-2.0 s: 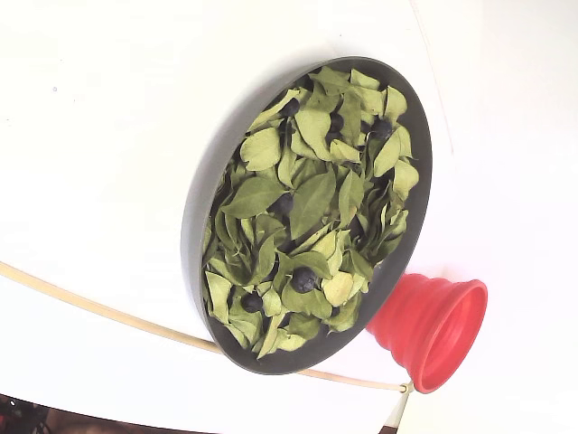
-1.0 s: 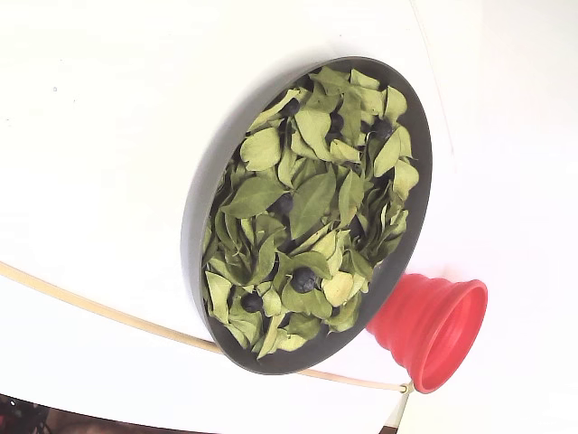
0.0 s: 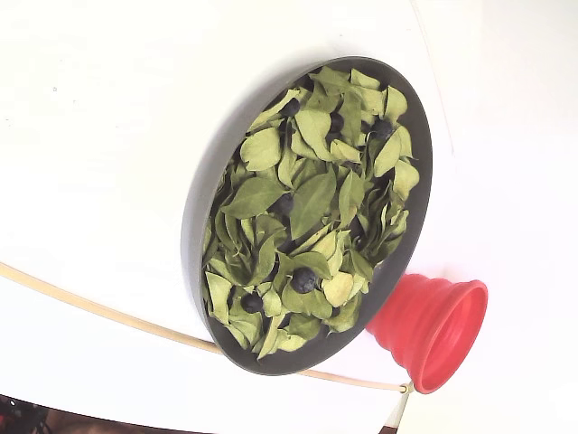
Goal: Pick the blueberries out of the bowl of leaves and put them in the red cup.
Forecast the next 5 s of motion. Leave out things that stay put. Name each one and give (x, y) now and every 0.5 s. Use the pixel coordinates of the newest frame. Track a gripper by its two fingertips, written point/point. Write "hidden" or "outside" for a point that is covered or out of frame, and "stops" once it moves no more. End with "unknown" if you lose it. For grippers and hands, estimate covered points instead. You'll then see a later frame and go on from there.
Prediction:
gripper: outside outside outside outside outside (473, 427)/(473, 420) (440, 406)/(439, 399) (413, 388)/(410, 380) (398, 365)/(394, 356) (373, 353)/(367, 344) (345, 350)/(338, 340)

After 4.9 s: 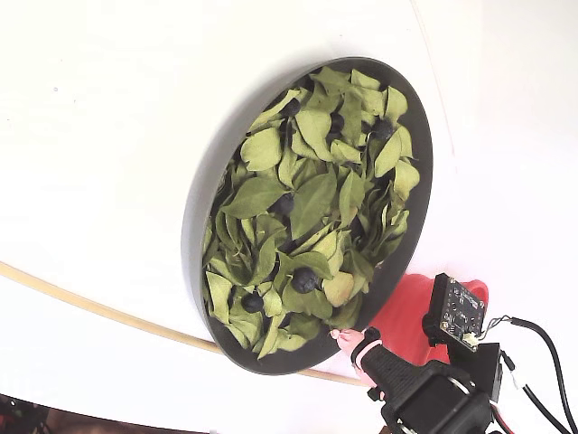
gripper: (350, 351)/(344, 341) (331, 337)/(324, 327) (330, 319)/(322, 308) (323, 306)/(314, 294) (319, 299)/(310, 285) (316, 291)/(307, 278) (311, 287)/(302, 274) (303, 286)/(296, 276) (302, 287)/(296, 279) (305, 294)/(299, 286) (331, 294)/(326, 287)

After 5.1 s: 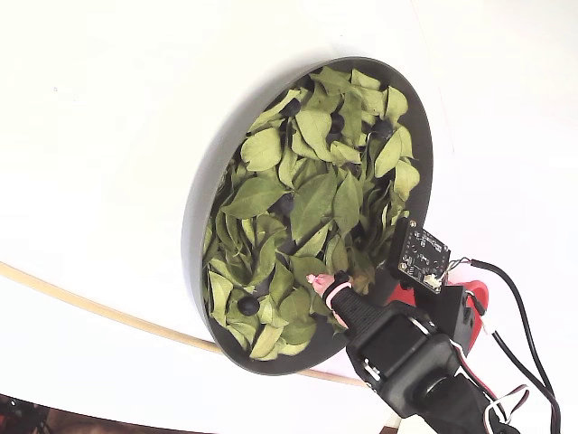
gripper: (340, 294)/(334, 287) (372, 312)/(367, 305) (406, 326)/(402, 318) (415, 346)/(411, 339) (459, 355)/(456, 347) (474, 358)/(472, 350) (475, 355)/(472, 347) (473, 353)/(470, 344) (480, 350)/(476, 336) (479, 337)/(475, 322) (476, 318)/(473, 304)

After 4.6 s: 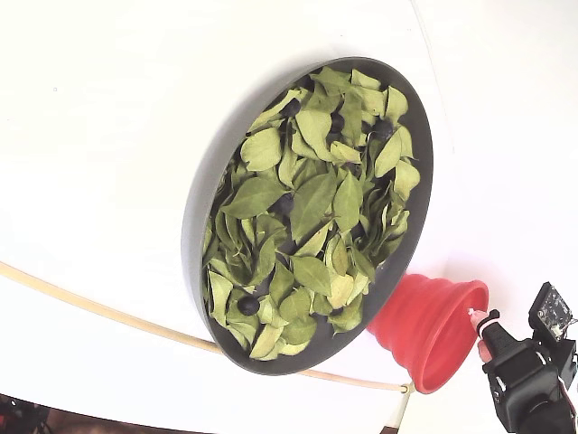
gripper: (478, 332)/(475, 317) (475, 314)/(472, 299) (472, 299)/(470, 284) (478, 283)/(476, 268) (442, 279)/(441, 264) (425, 274)/(424, 258) (412, 271)/(412, 257) (397, 272)/(397, 258) (399, 266)/(399, 252) (405, 257)/(406, 243) (395, 253)/(396, 238)

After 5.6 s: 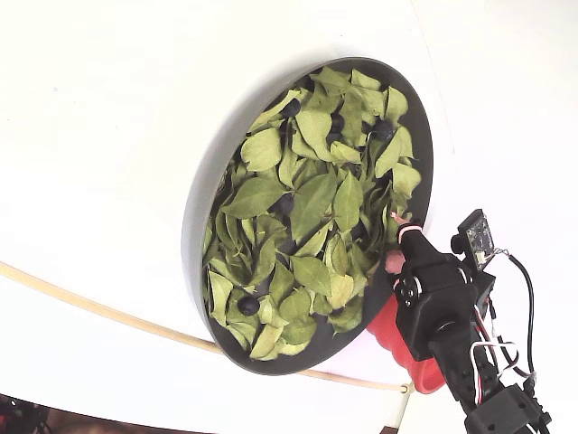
gripper: (390, 245)/(393, 230) (387, 241)/(389, 228) (382, 236)/(383, 230) (379, 234)/(379, 230) (380, 236)/(380, 232) (387, 237)/(387, 234) (403, 234)/(402, 231) (401, 236)/(399, 228) (403, 240)/(401, 230) (391, 242)/(389, 231) (389, 237)/(387, 226)

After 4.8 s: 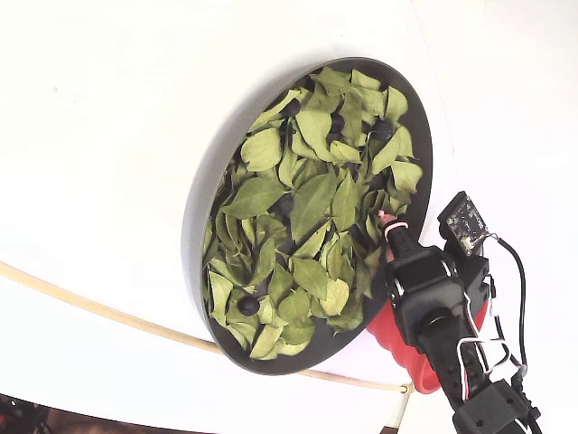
small dark blueberry: hidden hidden hidden hidden hidden hidden hidden hidden hidden (444, 251) (467, 271)
gripper: (390, 239)/(388, 228) (386, 236)/(384, 225) (380, 238)/(378, 230) (377, 239)/(376, 235) (381, 239)/(380, 234) (384, 240)/(383, 235) (404, 238)/(402, 233) (420, 241)/(419, 237) (434, 245)/(433, 241) (448, 254)/(447, 250) (467, 274)/(466, 270)

